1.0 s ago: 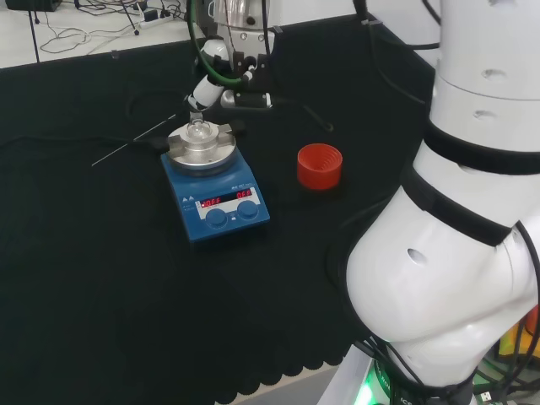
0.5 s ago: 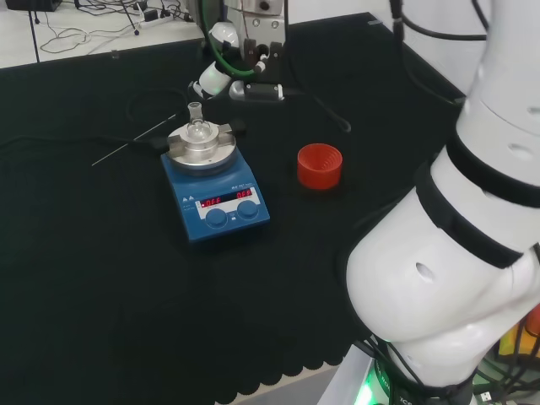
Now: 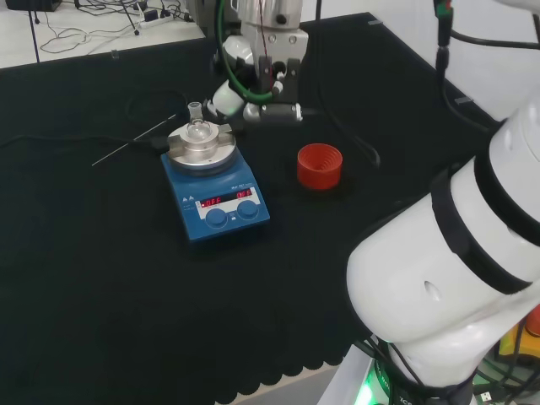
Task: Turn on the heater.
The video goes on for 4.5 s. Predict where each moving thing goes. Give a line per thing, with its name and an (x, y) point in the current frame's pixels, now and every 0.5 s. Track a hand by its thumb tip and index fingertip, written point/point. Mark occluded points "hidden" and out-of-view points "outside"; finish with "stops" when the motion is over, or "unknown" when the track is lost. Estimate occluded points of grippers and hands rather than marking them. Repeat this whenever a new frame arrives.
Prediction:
white robot hand: (209, 111)/(246, 116) (217, 148)/(251, 145) (224, 182)/(252, 172) (225, 205)/(251, 190) (223, 219)/(250, 202) (229, 224)/(255, 205) (228, 224)/(253, 207) (227, 227)/(252, 208) (225, 229)/(251, 210) (224, 231)/(250, 211)

